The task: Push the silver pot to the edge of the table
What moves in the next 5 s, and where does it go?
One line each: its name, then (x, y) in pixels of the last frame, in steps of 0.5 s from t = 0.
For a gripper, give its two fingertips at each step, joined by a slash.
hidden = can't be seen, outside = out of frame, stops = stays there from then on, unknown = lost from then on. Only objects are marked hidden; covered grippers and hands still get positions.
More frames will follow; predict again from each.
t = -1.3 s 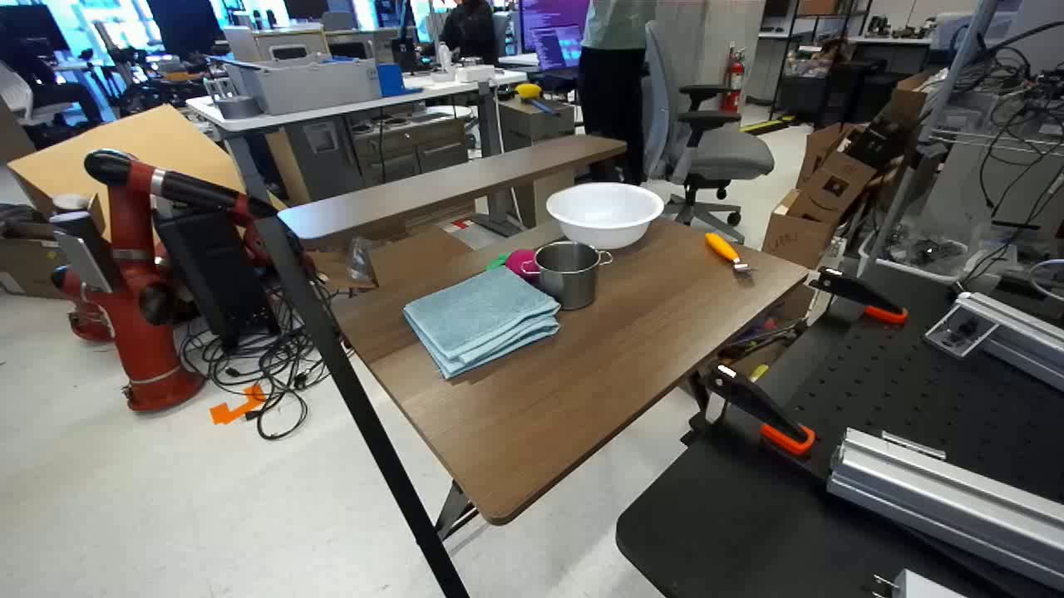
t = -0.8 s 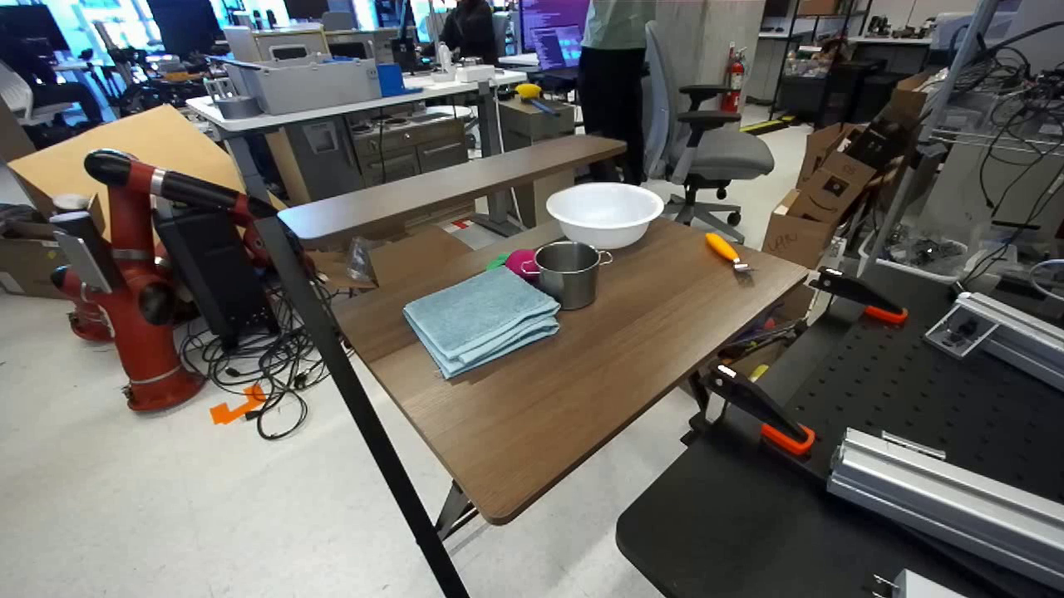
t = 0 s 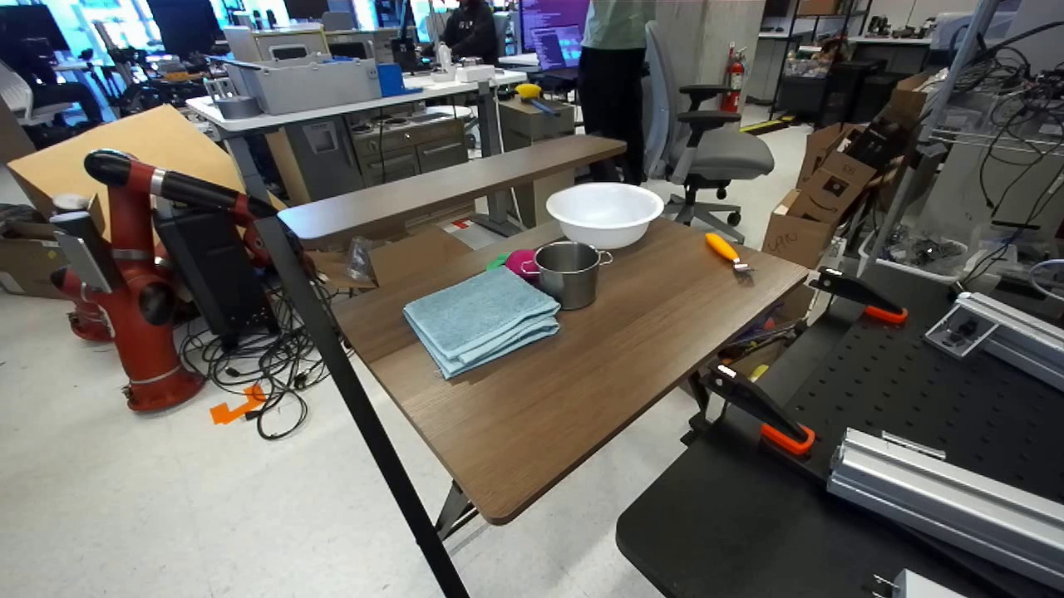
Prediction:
gripper: outside outside outside outside (770, 29)/(749, 39) (667, 90)/(632, 88) (601, 127)/(555, 126) (577, 174)/(525, 179) (571, 186)/(518, 193) (571, 187)/(518, 193) (571, 208)/(521, 216)

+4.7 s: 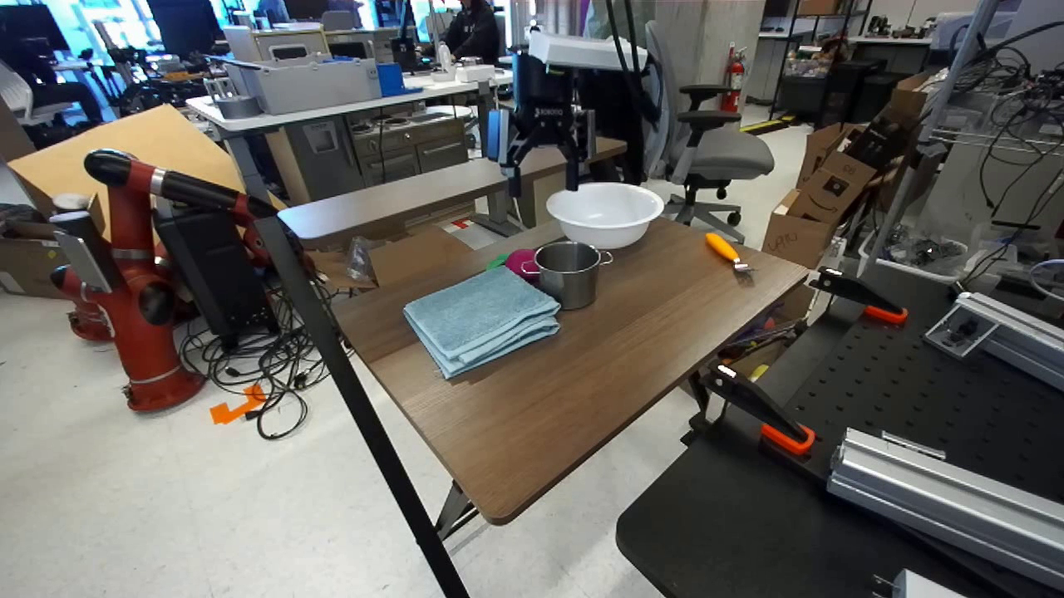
silver pot: (567, 274) (567, 274) (567, 274) (567, 274) (567, 275) (568, 281) (579, 292) (597, 304) (622, 316) (657, 329) (685, 339)
gripper: (571, 190)/(519, 197) (571, 216)/(523, 225) (570, 227)/(523, 238) (569, 235)/(523, 248) (567, 248)/(521, 261) (567, 264)/(522, 279) (576, 287)/(533, 307) (595, 297)/(555, 322) (624, 299)/(587, 329) (650, 318)/(620, 356) (669, 324)/(646, 368)

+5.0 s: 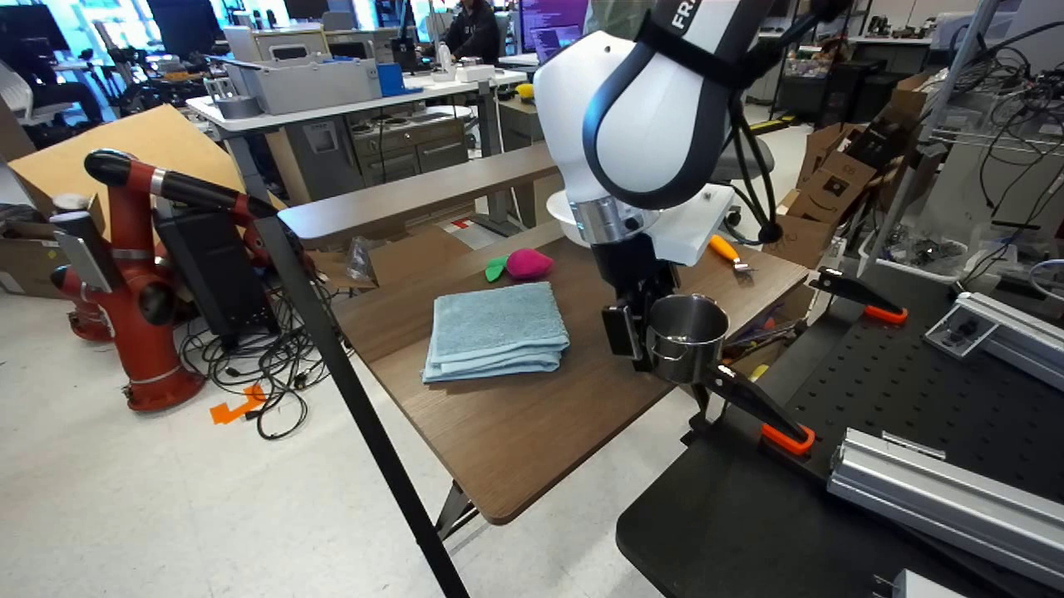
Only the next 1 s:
gripper: (669, 324)/(646, 368) (674, 315)/(653, 359) (651, 256)/(623, 292)

